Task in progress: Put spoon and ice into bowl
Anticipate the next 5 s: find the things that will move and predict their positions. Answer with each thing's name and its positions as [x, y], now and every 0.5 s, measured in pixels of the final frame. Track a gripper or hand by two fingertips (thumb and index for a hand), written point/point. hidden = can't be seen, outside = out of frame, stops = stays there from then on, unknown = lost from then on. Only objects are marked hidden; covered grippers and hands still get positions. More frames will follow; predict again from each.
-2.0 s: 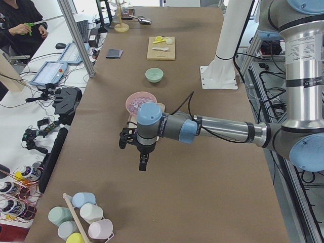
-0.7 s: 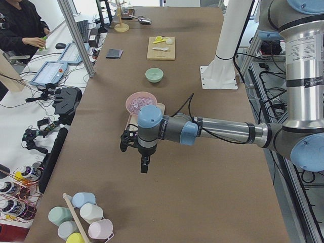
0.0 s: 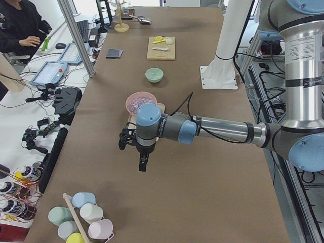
robot's left gripper: [143, 169]/[146, 152] [143, 169]/[146, 152] [143, 168]/[146, 151] [143, 165]/[146, 148] [132, 146]/[138, 131] [122, 121]/[129, 108] [125, 106]/[131, 94] [131, 105]/[135, 94] [134, 105]/[137, 95] [134, 108]/[137, 99] [136, 109]/[139, 101]
robot's right gripper: [165, 2]/outside [165, 2]/outside [165, 3]/outside [165, 3]/outside [165, 3]/outside [163, 3]/outside [161, 5]/[159, 1] [161, 7]/[159, 4] [160, 7]/[159, 4] [159, 10]/[158, 7] [158, 10]/[158, 6]

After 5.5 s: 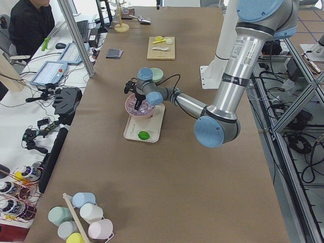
white spoon: [160, 49] [160, 49] [160, 49] [160, 49] [160, 49] hidden hidden hidden hidden [160, 48] [157, 43]
clear ice cube: [137, 109] [136, 101] [134, 92] [138, 82] [148, 70] [154, 69] [155, 69] [156, 70] [156, 71] [156, 73] [155, 78]
robot's left gripper: [137, 110]/[140, 103] [137, 106]/[139, 103] [134, 99]/[135, 96] [136, 79]/[136, 75] [146, 70]/[145, 67] [151, 68]/[151, 65] [153, 68]/[152, 65] [153, 69]/[153, 66] [154, 70]/[153, 67] [154, 72]/[154, 69] [153, 72]/[153, 61]
robot's right gripper: [158, 9]/[158, 6] [158, 9]/[158, 6] [159, 9]/[158, 6] [160, 17]/[160, 13] [159, 32]/[159, 26] [158, 44]/[159, 39] [158, 48]/[159, 43] [159, 50]/[160, 45] [160, 49]/[160, 48] [159, 48]/[159, 47] [156, 43]/[156, 42]

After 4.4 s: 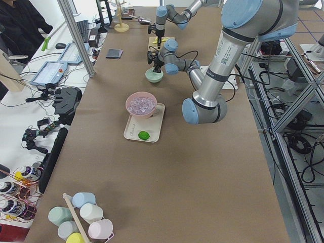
white spoon: [160, 49] [158, 44] [154, 42] [153, 49] [153, 56] [152, 62] [152, 67] [152, 72] [152, 74] stops
robot's left gripper: [154, 71]/[154, 68] [154, 72]/[154, 62] [144, 73]/[146, 62] [129, 84]/[133, 73] [118, 104]/[125, 93] [114, 115]/[123, 104] [114, 118]/[122, 106] [113, 119]/[122, 107] [114, 120]/[122, 108] [114, 124]/[122, 112] [117, 133]/[124, 121]
robot's right gripper: [159, 48]/[159, 47] [157, 44]/[157, 43] [154, 43]/[154, 43] [153, 49]/[153, 48] [151, 56]/[151, 56] [151, 62]/[151, 61] [151, 70]/[152, 69] [151, 73]/[152, 72] [150, 70]/[152, 67] [150, 52]/[151, 47] [154, 29]/[152, 23]

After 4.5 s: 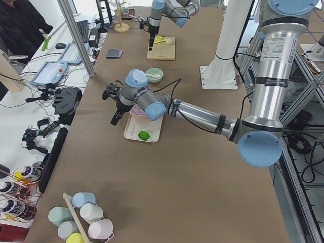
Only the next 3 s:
hand on the right: outside outside outside outside [77, 20]/[80, 20] [79, 20]/[83, 20] [82, 20]/[87, 20]
robot's left gripper: [114, 124]/[122, 112] [118, 135]/[125, 122] [124, 153]/[130, 139] [131, 164]/[136, 148] [142, 173]/[145, 155] [144, 169]/[147, 152] [141, 171]/[143, 153]
robot's right gripper: [150, 50]/[151, 45] [154, 27]/[152, 22] [156, 13]/[153, 8] [158, 8]/[155, 2] [159, 5]/[158, 0] [163, 6]/[162, 1] [163, 7]/[162, 2]

